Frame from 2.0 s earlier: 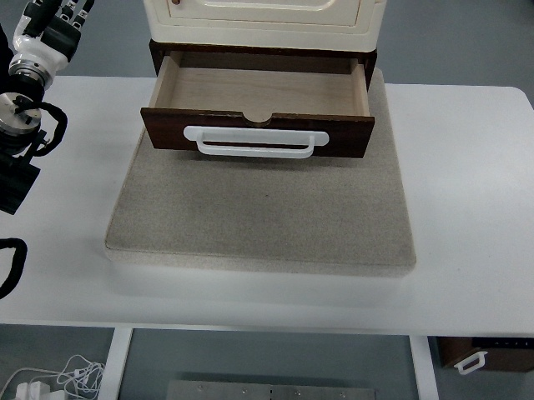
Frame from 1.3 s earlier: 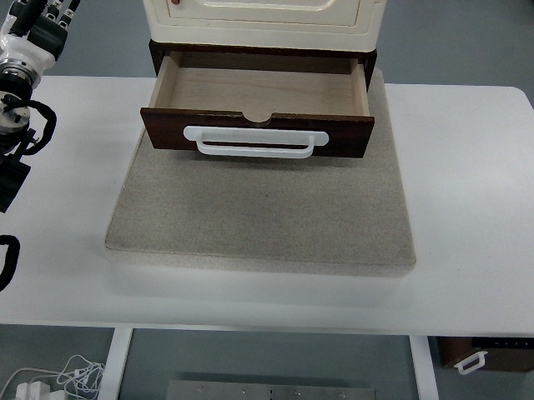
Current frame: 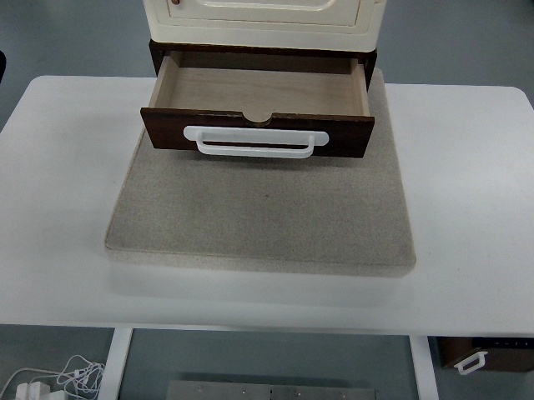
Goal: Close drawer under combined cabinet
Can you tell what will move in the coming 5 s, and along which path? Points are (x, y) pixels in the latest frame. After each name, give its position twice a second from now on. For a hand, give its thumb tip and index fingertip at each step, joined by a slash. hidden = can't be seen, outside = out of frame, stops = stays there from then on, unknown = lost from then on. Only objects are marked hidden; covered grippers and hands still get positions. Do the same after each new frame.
dark wooden drawer with white handle: (258, 106) (258, 106) (258, 106) (258, 106) (258, 106) (258, 106) (258, 106) (258, 104) (258, 102) (259, 98) (260, 92)
black and white robot hand: outside outside outside outside (322, 60)/(345, 35) (292, 157)/(331, 122) (262, 254)/(317, 210) (251, 262)/(307, 217) (252, 241)/(304, 197) (251, 219)/(300, 175) (250, 198)/(293, 152)

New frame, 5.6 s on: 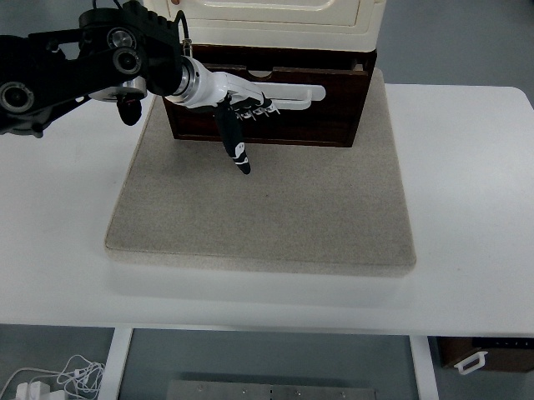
black and white robot hand: (248, 173)/(285, 124) (249, 163)/(281, 114) (257, 161)/(288, 111) (299, 127)/(339, 69) (347, 74)/(393, 3) outside outside outside outside (48, 0)/(37, 0) (78, 0)/(68, 0)

